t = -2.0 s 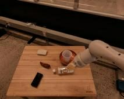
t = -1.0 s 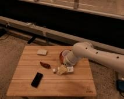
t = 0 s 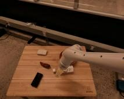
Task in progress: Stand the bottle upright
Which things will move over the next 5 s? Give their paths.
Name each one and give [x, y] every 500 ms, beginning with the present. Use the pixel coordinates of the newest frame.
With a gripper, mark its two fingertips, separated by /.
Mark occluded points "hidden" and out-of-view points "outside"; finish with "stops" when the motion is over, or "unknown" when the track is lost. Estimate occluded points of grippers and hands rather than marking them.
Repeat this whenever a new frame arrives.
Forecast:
clear plastic bottle with white cap: [64, 70] [64, 70] [64, 70] [64, 70] [64, 70] [64, 70] [64, 70] [64, 70] [64, 70] [64, 70] [63, 67]
robot's right gripper: [56, 77]/[60, 64] [56, 78]/[58, 65] [56, 78]/[58, 65] [57, 76]/[59, 64] [57, 76]/[59, 64] [57, 77]/[58, 65] [58, 77]/[58, 66] [58, 77]/[59, 66] [59, 76]/[58, 69] [58, 72]/[58, 71] [58, 67]/[59, 66]

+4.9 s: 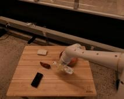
clear plastic bottle with white cap: [64, 67] [63, 67] [63, 66] [61, 66] [61, 66] [60, 66] [60, 66] [60, 66] [60, 67] [60, 67] [59, 68]
robot's right gripper: [58, 68]/[58, 67] [60, 63]/[60, 63] [59, 63]/[60, 62] [59, 63]/[59, 63] [58, 63]/[58, 62] [58, 63]/[58, 63] [57, 63]/[57, 62] [56, 64]/[57, 63] [56, 64]/[57, 63] [56, 64]/[57, 63] [58, 65]/[58, 64]

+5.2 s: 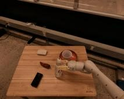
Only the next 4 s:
robot's right gripper: [58, 65]/[58, 64] [58, 64]/[59, 64] [58, 64]/[58, 64] [58, 65]/[58, 64] [57, 66]/[57, 64] [55, 70]/[57, 62] [55, 73]/[58, 61] [55, 73]/[57, 61] [56, 73]/[58, 61]

